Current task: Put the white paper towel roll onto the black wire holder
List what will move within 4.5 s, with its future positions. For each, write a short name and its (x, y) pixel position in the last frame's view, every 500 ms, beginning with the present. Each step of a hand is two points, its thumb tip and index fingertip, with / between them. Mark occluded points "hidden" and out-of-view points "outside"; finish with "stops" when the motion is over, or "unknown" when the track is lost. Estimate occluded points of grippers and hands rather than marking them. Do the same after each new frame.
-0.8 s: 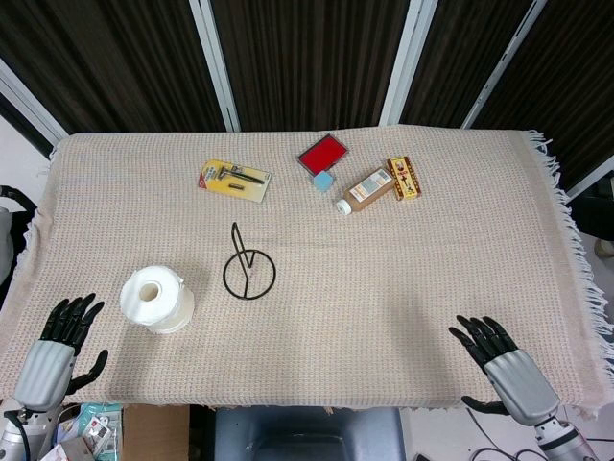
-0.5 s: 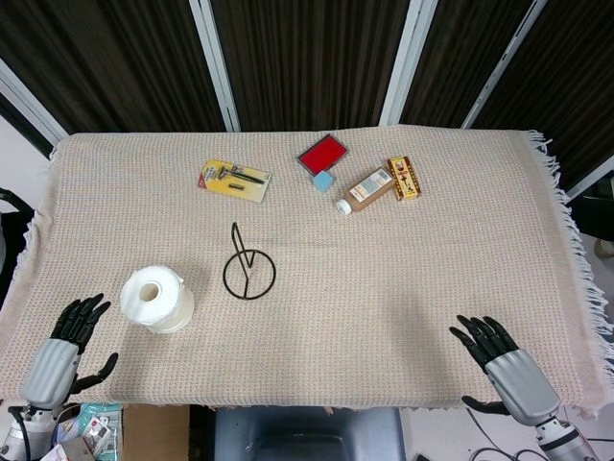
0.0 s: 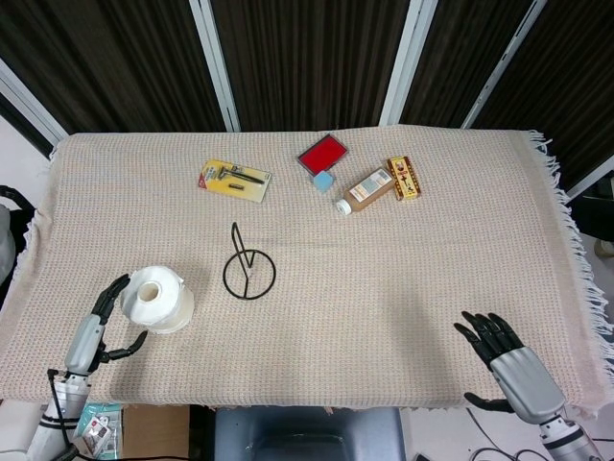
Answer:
white paper towel roll: (157, 300) (161, 297) (161, 292) (138, 266) (171, 231) (210, 211) (228, 214) (235, 220) (241, 247) (242, 263)
left robot hand: (146, 332)/(129, 279) (161, 319)/(143, 269) (161, 304)/(150, 267) (136, 281)/(121, 254) (170, 254)/(152, 223) (211, 236)/(194, 202) (231, 237)/(217, 205) (238, 245)/(223, 194) (237, 256)/(221, 195) (174, 305)/(164, 251)

